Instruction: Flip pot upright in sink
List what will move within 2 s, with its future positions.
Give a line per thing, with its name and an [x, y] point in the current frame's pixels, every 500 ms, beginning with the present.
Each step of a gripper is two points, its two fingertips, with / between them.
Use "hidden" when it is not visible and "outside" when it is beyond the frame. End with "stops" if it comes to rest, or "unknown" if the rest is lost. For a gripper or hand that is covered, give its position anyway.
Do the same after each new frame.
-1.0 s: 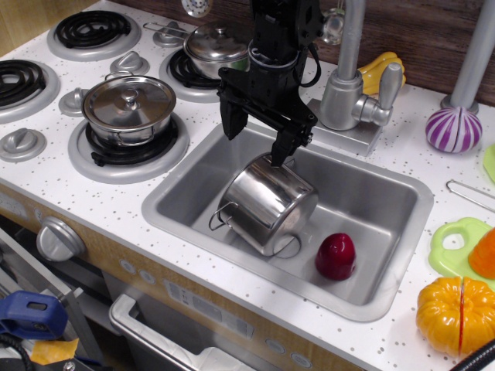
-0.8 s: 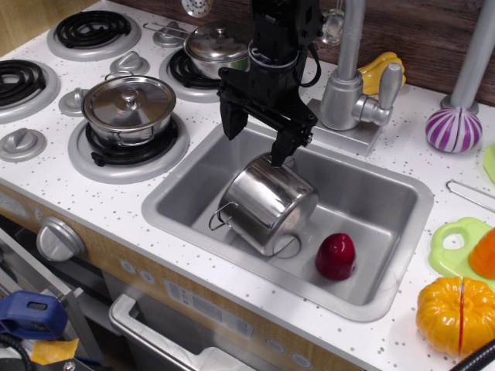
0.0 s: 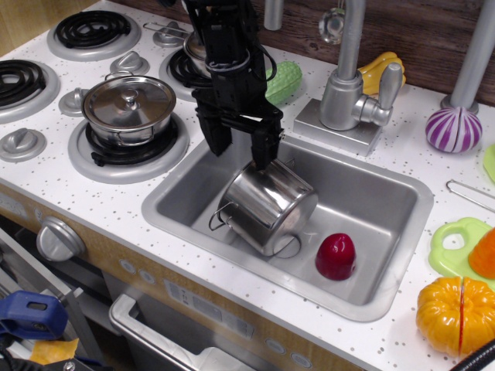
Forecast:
tall steel pot: [268, 204] [268, 204] [268, 206] [278, 214] [254, 209]
black robot gripper: [218, 155]/[261, 169] [223, 164]/[267, 165] [234, 183]/[278, 180] [259, 197]/[285, 196] [282, 208]/[292, 212]

